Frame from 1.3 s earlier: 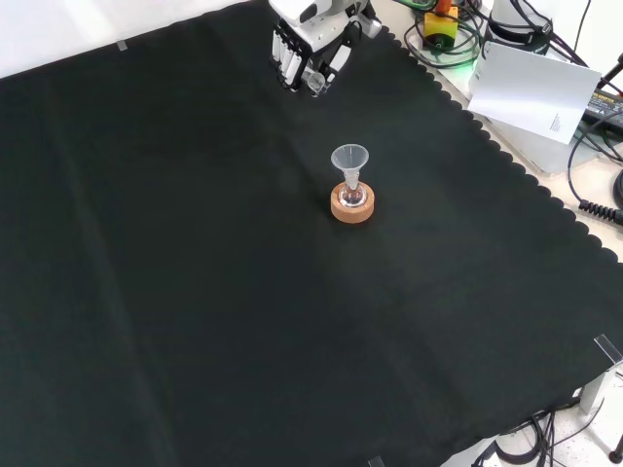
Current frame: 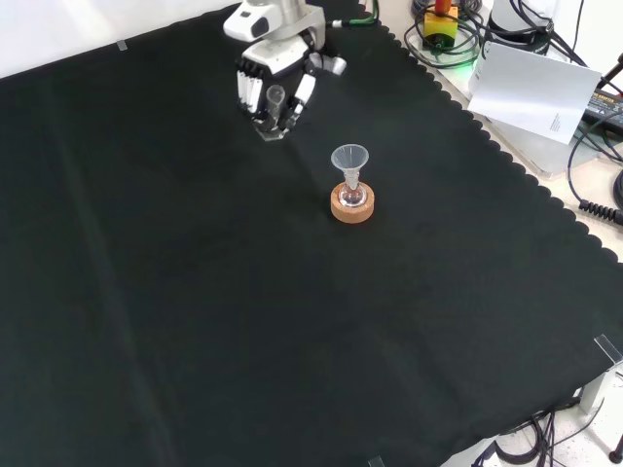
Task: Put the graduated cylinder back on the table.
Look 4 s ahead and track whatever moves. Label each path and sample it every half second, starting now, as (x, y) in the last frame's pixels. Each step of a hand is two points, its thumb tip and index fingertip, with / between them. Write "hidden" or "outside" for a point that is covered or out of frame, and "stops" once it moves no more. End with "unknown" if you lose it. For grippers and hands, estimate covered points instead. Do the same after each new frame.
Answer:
clear graduated cylinder: (274, 112) (240, 141) (217, 162) (207, 173) stops
white five-fingered robot hand: (283, 129)/(264, 125) (247, 159)/(228, 156) (223, 178)/(204, 176) (214, 188)/(196, 189) (212, 189)/(193, 190) (216, 186)/(180, 187) (220, 180)/(163, 182) (224, 145)/(159, 139) (227, 118)/(157, 105)

